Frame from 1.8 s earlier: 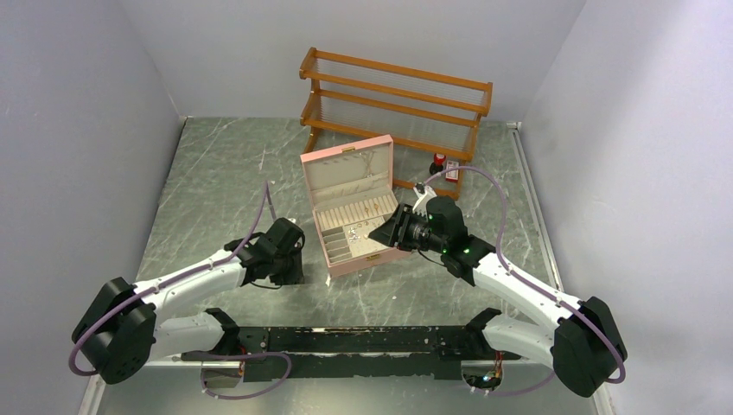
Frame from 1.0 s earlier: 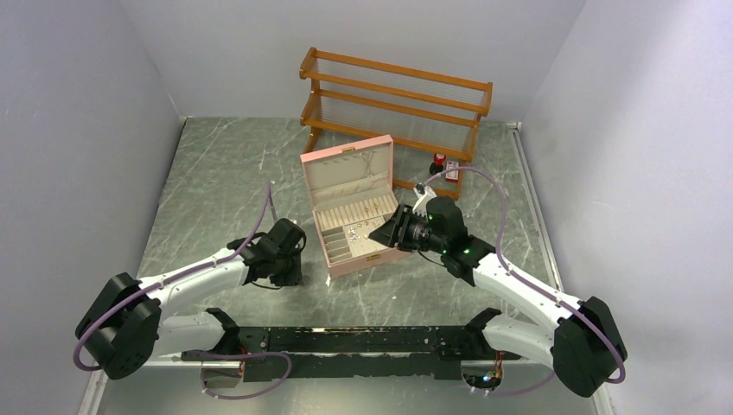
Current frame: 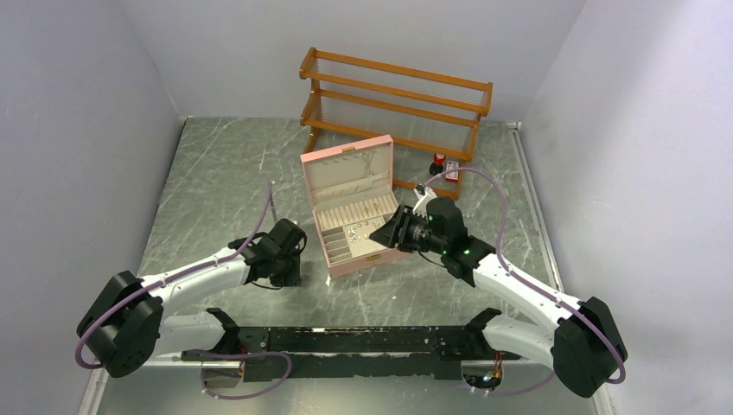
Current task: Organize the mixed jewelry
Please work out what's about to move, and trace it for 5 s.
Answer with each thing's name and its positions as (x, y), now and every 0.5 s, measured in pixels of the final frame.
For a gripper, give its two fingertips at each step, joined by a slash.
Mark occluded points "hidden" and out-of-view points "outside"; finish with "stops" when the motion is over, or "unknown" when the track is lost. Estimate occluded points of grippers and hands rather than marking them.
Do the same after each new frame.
robot's left gripper: (299, 283)/(300, 283) (304, 272)/(304, 272) (330, 244)/(330, 244) (345, 219)/(345, 219) (348, 222)/(348, 222) (349, 223)/(349, 223) (349, 223)/(349, 223) (343, 228)/(346, 227) (303, 220)/(324, 217) stops
robot's right gripper: (371, 236)/(379, 237) (370, 234)/(379, 236) (359, 231)/(369, 232) (349, 224)/(353, 226) (352, 216)/(352, 218) (351, 218)/(352, 219) (350, 219)/(350, 219) (357, 219)/(358, 219) (365, 222)/(367, 222) (371, 224)/(374, 224) (371, 225)/(373, 225)

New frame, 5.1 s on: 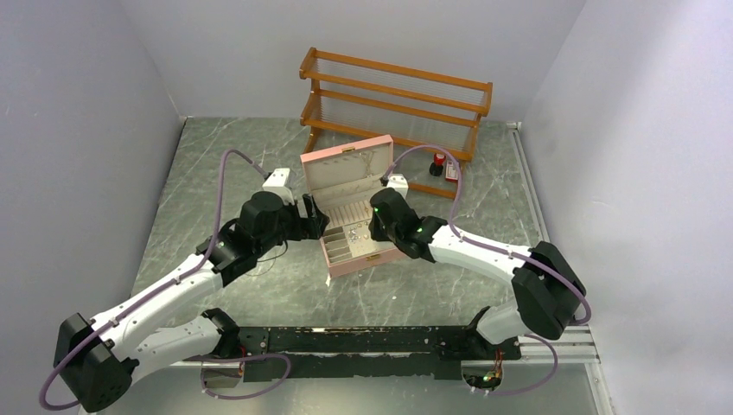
robot's left gripper: (301, 216)/(328, 218) (301, 216)/(328, 218) (301, 216)/(328, 218) (301, 217)/(328, 218) (301, 216)/(328, 218) (300, 217)/(327, 218) (281, 239)/(307, 233) (253, 264)/(274, 254) (229, 254)/(244, 243) (227, 265)/(236, 258) (237, 256)/(238, 255)
robot's right gripper: (371, 226)/(374, 226) (371, 227)/(373, 227) (372, 227)/(374, 227) (370, 228)/(373, 227) (370, 229)/(373, 229) (363, 230)/(374, 229) (367, 219)/(381, 218) (366, 232)/(379, 232) (364, 235)/(376, 235) stops

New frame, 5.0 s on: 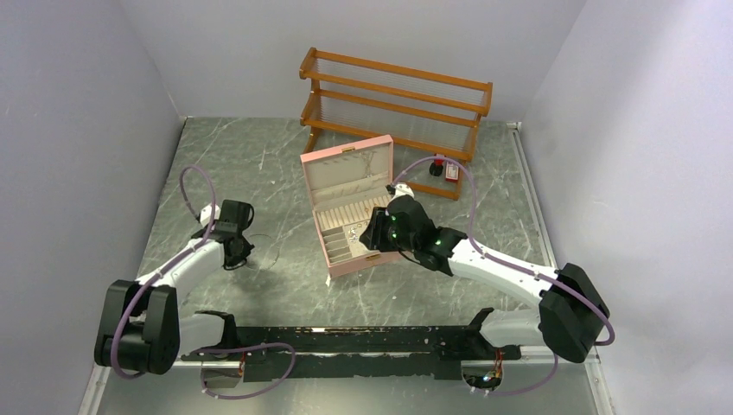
thin silver necklace: (260, 252) (265, 237) (275, 230) (285, 227) (288, 229) (298, 237) (307, 245) (315, 247) (322, 245) (320, 235) (321, 222)
robot's left gripper: (237, 256)/(238, 255) (241, 235)/(242, 234) (254, 227)/(255, 226) (265, 226)/(265, 225) (265, 227)/(272, 220) (260, 207)/(281, 201) (291, 211)/(298, 226) (303, 232)/(304, 240) (305, 234)/(305, 234) (306, 227)/(306, 227) (301, 213)/(311, 228)
robot's right gripper: (361, 237)/(371, 237) (355, 234)/(365, 234) (311, 240)/(325, 243) (292, 230)/(302, 234) (297, 225)/(297, 225) (314, 210)/(315, 210) (327, 240)/(327, 240) (328, 251)/(328, 251) (332, 244)/(335, 234) (333, 231)/(337, 224) (339, 219)/(339, 219)

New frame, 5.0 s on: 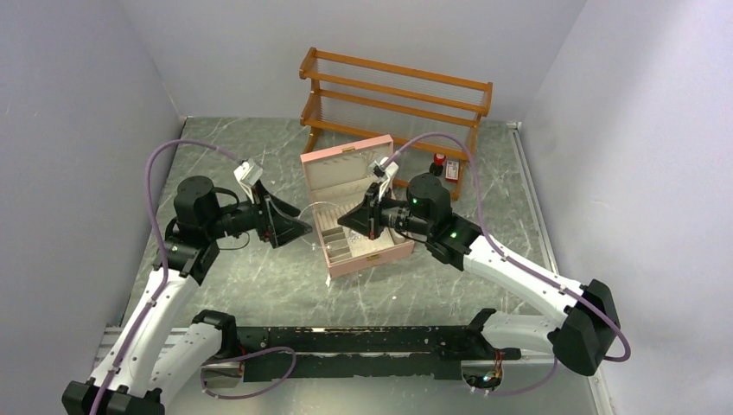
thin silver necklace: (321, 221) (329, 206) (331, 195) (330, 188) (331, 184) (334, 180) stops
robot's left gripper: (300, 212)/(311, 227) (284, 200)/(303, 209) (284, 204)/(303, 211) (285, 204)/(304, 211) (285, 205)/(304, 211) (286, 204)/(305, 210) (286, 203)/(304, 210) (286, 204)/(304, 210) (280, 206)/(300, 211) (277, 208)/(297, 211) (284, 214)/(302, 217)
robot's right gripper: (340, 218)/(340, 218) (347, 202)/(347, 202) (348, 186)/(348, 186) (343, 180)/(343, 180) (346, 175)/(346, 175) (348, 168)/(348, 168) (349, 170)/(350, 170) (344, 171)/(355, 167) (361, 176)/(376, 178) (362, 179)/(370, 187) (359, 177)/(365, 186)

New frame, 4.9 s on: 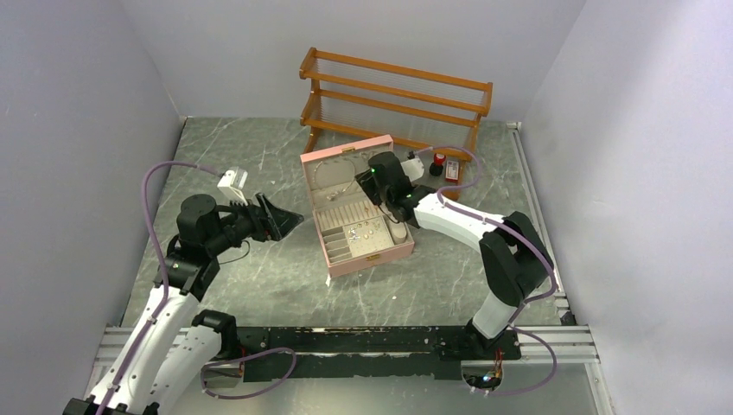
robot's left gripper: (283, 214)/(302, 217) (285, 215)/(303, 217) (290, 203)/(306, 206) (329, 191)/(344, 197) (340, 186)/(353, 191) (340, 182)/(350, 185) (342, 185)/(354, 189) (330, 187)/(348, 193) (323, 199)/(335, 207) (318, 199)/(328, 206) (316, 198)/(326, 205)
robot's right gripper: (358, 176)/(364, 185) (357, 176)/(361, 184) (352, 182)/(355, 187) (350, 191)/(351, 192) (351, 193)/(351, 194) (349, 199)/(349, 199) (350, 199)/(350, 199) (349, 197)/(349, 197) (347, 196)/(347, 197) (340, 194)/(342, 196) (335, 192)/(340, 198)

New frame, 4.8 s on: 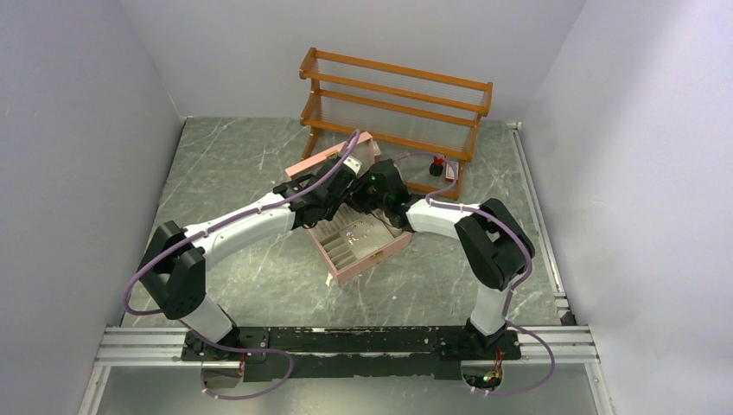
robot's left gripper: (317, 199)/(327, 205) (315, 199)/(325, 204) (311, 201)/(317, 205) (311, 202)/(315, 204) (311, 202)/(314, 204) (312, 200)/(320, 203) (306, 208)/(317, 216) (307, 212)/(313, 216) (307, 207)/(311, 209) stops
robot's right gripper: (337, 193)/(340, 197) (333, 193)/(336, 198) (334, 200)/(334, 200) (334, 205)/(334, 205) stops

